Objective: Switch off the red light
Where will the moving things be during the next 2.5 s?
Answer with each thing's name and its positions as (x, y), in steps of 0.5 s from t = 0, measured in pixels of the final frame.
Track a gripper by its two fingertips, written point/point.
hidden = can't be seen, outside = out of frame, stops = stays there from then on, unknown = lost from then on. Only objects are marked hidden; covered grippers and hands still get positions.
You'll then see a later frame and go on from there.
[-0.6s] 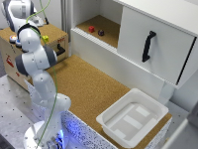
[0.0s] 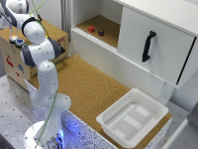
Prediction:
gripper: (18, 27)/(12, 28) (14, 30)/(14, 30) (13, 31)/(13, 31) (13, 32)/(13, 32) (16, 24)/(16, 24) (28, 20)/(19, 22)

